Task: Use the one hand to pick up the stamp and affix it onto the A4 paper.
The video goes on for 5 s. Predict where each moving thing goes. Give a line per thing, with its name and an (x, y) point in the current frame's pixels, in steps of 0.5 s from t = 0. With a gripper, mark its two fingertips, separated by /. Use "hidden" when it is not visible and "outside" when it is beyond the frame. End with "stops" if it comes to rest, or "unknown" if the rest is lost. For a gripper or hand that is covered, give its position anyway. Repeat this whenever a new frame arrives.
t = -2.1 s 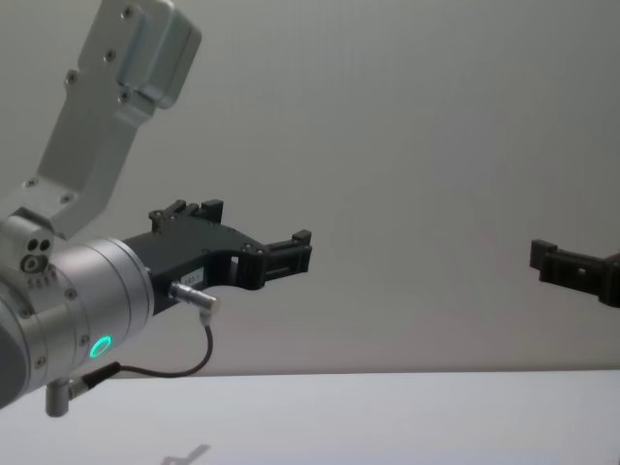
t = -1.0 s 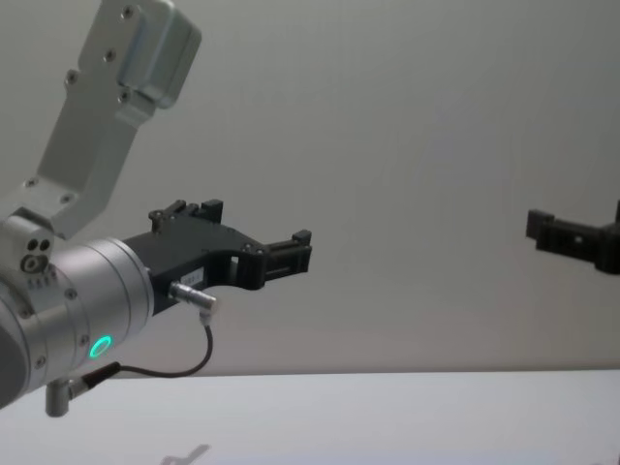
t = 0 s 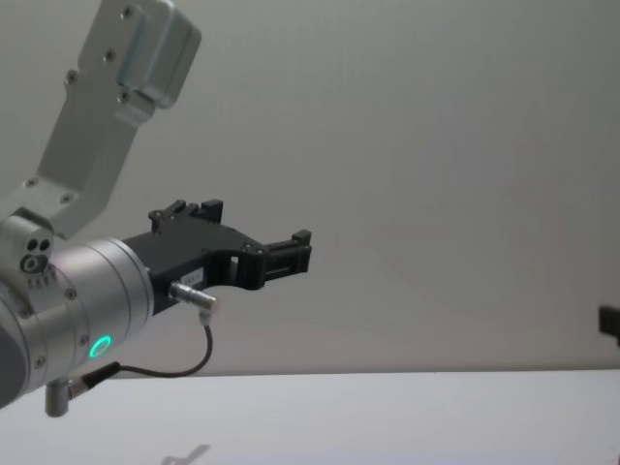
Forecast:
brown wooden stamp: (618, 461) (618, 461) (618, 461) (618, 461) (618, 461) (618, 461) (618, 461) hidden hidden hidden (618, 440)

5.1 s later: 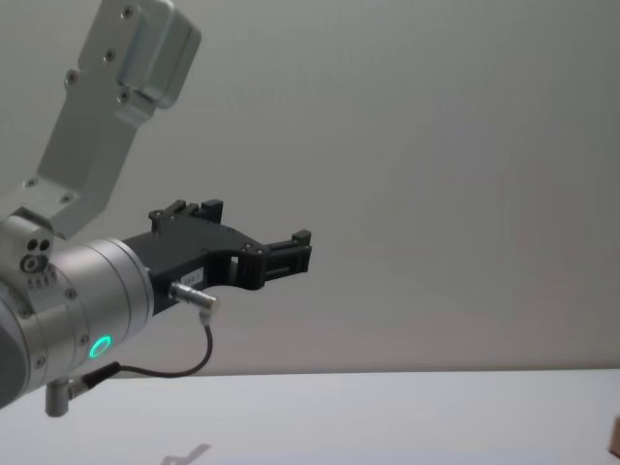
brown wooden stamp: (618, 440) (567, 392) (470, 422) (422, 459) (403, 463) (407, 463) (410, 462) (418, 432) (445, 375) (529, 388) (612, 400)
right gripper: outside (554, 387)/(584, 381) (457, 421)/(486, 413) (409, 463)/(437, 453) outside outside outside outside (434, 372)/(462, 364) (523, 388)/(541, 380) (613, 403)/(618, 395)

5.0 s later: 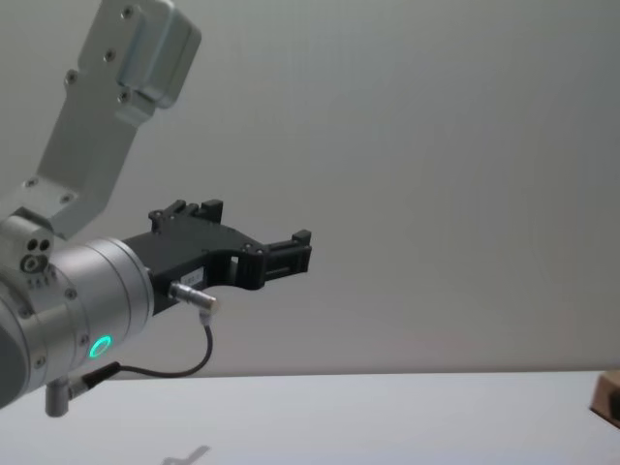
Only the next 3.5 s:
brown wooden stamp: (612, 400) (618, 420) hidden (618, 457) stops
right gripper: (613, 403)/(618, 395) outside outside outside outside (613, 463)/(618, 453) (612, 451)/(618, 438) (615, 432)/(618, 418)

